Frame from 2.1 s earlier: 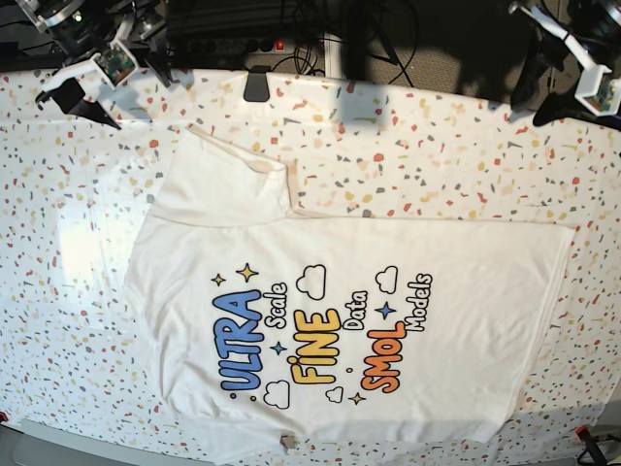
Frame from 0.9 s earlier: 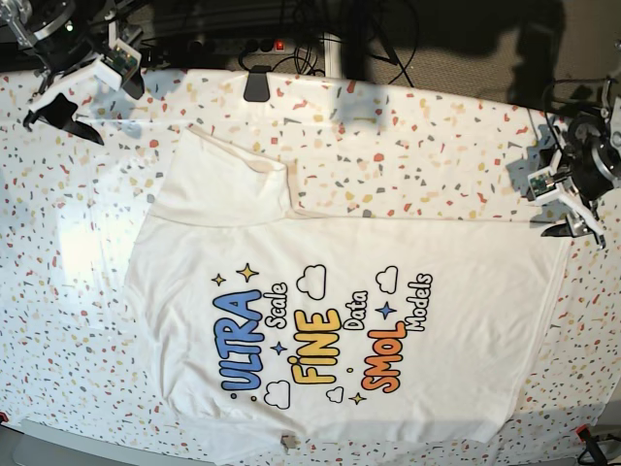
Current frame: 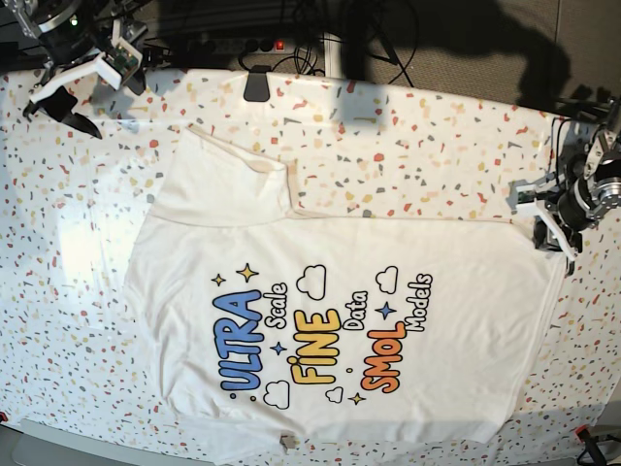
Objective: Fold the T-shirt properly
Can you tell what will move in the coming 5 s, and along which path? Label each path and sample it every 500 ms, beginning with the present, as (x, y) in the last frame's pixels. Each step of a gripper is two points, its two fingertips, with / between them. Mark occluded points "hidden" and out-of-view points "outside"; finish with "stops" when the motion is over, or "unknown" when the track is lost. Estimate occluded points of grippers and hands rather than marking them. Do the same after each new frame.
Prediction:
white printed T-shirt: (328, 311) (328, 311) (328, 311) (328, 311) (328, 312) (328, 313) (329, 316) (331, 322) (333, 336) (335, 348) (336, 353)
robot's left gripper: (538, 235)/(539, 225) (538, 230)/(538, 229) (538, 230)/(538, 229) (537, 230)/(537, 229) (537, 230)/(537, 229) (537, 232)/(537, 231) (539, 246)/(539, 245) (549, 271)/(549, 270) (520, 270)/(519, 269) (518, 314)/(518, 313) (516, 322)/(516, 321)
robot's right gripper: (149, 85)/(115, 128) (148, 117)/(114, 161) (192, 110)/(168, 152) (217, 127)/(193, 165) (202, 139)/(201, 141) (202, 174)/(200, 176) (203, 202)/(202, 204) (205, 235)/(203, 236) (200, 296)/(198, 297) (200, 347)/(199, 348) (223, 371)/(222, 372)

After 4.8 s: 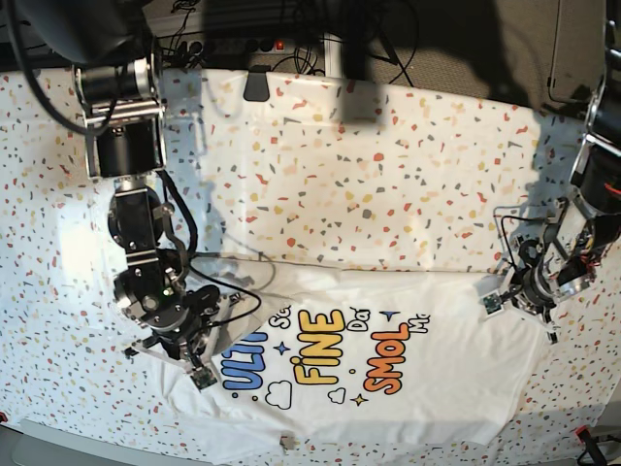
robot's left gripper: (514, 309)/(514, 308) (515, 323)/(515, 322) (525, 332)/(525, 332) (524, 323)/(524, 322) (523, 325)/(523, 325) (523, 326)/(523, 325) (537, 372)/(525, 356) (536, 368)/(524, 352) (506, 339)/(498, 321) (531, 309)/(526, 291) (519, 311)/(516, 293)
robot's right gripper: (214, 356)/(213, 357) (216, 372)/(214, 372) (193, 369)/(191, 370) (190, 373)/(189, 373) (207, 382)/(170, 398) (211, 381)/(172, 397) (209, 376)/(170, 391) (241, 338)/(210, 365) (231, 260)/(214, 297) (224, 262)/(214, 290) (220, 266)/(211, 292)

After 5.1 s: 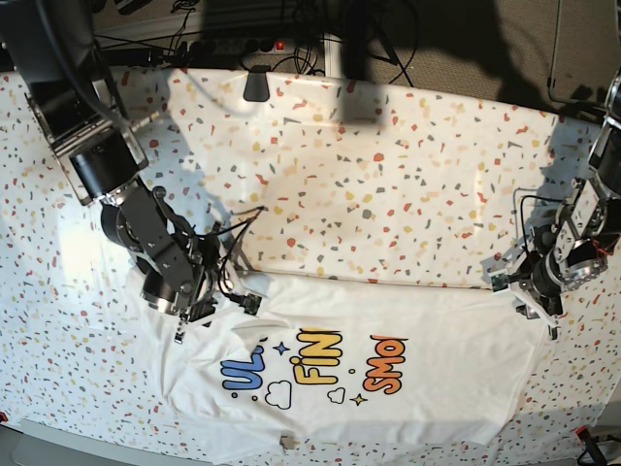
white printed T-shirt: (336, 357) (335, 357) (334, 356) (322, 346) (310, 328) (304, 293) (292, 260) (289, 236) (285, 212) (284, 207) (286, 205)
robot's left gripper: (519, 312)/(516, 295) (512, 305)/(512, 304) (515, 305)/(515, 304) (516, 287)/(516, 286) (520, 261)/(520, 260) (524, 218)/(524, 217) (504, 184)/(504, 183) (506, 154)/(506, 153) (511, 146)/(511, 145) (504, 137)/(504, 136) (503, 126)/(503, 125)
robot's right gripper: (224, 269)/(216, 293) (224, 279)/(224, 280) (224, 275)/(224, 276) (209, 260)/(209, 261) (182, 233)/(182, 235) (165, 189)/(164, 191) (142, 144)/(141, 145) (148, 88)/(148, 89) (135, 80)/(135, 81) (128, 81)/(128, 82) (135, 86)/(135, 88)

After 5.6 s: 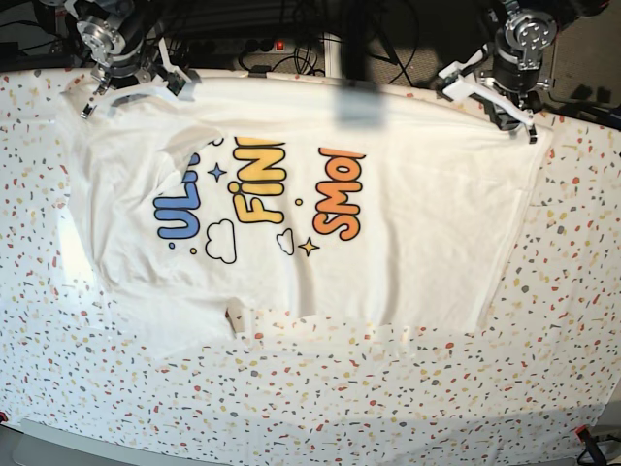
robot's left gripper: (503, 131)/(503, 130) (512, 134)/(509, 126) (516, 123)/(512, 113) (489, 155)/(482, 145) (490, 296)/(479, 285) (532, 387)/(521, 379) (504, 397)/(494, 393) (523, 316)/(504, 318) (483, 315)/(463, 312) (493, 313)/(473, 314) (474, 309)/(455, 309)
robot's right gripper: (136, 87)/(135, 88) (140, 81)/(128, 100) (145, 64)/(133, 83) (186, 79)/(171, 101) (209, 204)/(187, 223) (221, 202)/(198, 221) (230, 202)/(206, 220) (230, 202)/(207, 220) (228, 200)/(204, 217) stops

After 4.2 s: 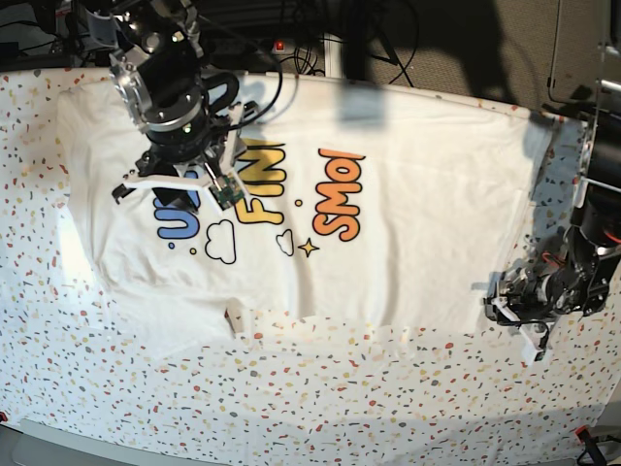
robot's left gripper: (506, 314)/(485, 313) (477, 308)/(458, 308) (473, 315)/(453, 315) (466, 315)/(464, 315) stops
robot's right gripper: (228, 199)/(204, 217) (227, 198)/(204, 216) (224, 199)/(200, 216) (224, 199)/(201, 217) (175, 261)/(147, 270) (124, 285)/(101, 287) (81, 317)/(63, 316) (135, 286)/(110, 285) (121, 320)/(97, 318) (111, 316)/(86, 317) (112, 283)/(89, 282)

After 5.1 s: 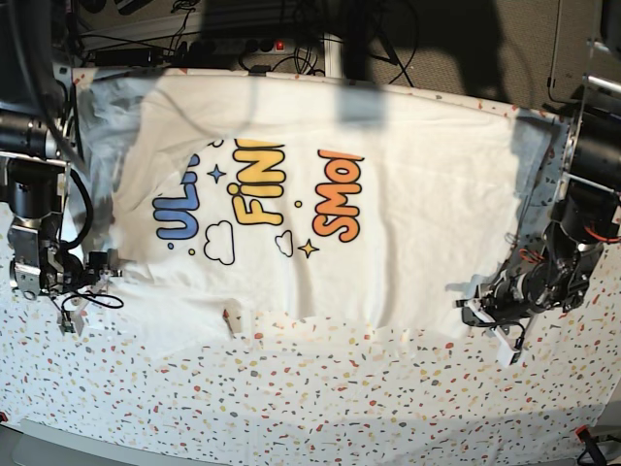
white printed T-shirt: (287, 203) (286, 205) (289, 206) (292, 207) (295, 208) (296, 202) (296, 196) (297, 182) (298, 168) (304, 162) (306, 161)
robot's left gripper: (466, 319)/(465, 319) (466, 319)/(465, 319) (463, 317)/(462, 317) (447, 334)/(446, 333) (480, 325)/(479, 325) (483, 309)/(482, 309) (500, 275)/(499, 274) (517, 270)/(516, 270) (519, 253)/(518, 253) (526, 227)/(525, 226) (526, 225)/(525, 225)
robot's right gripper: (109, 280)/(88, 280) (105, 276)/(103, 277) (109, 290)/(108, 290) (123, 284)/(121, 285) (118, 288)/(117, 289) (98, 286)/(96, 287) (84, 249)/(82, 250) (55, 242)/(53, 242) (58, 221)/(56, 222) (94, 203)/(92, 204) (94, 195)/(86, 198)

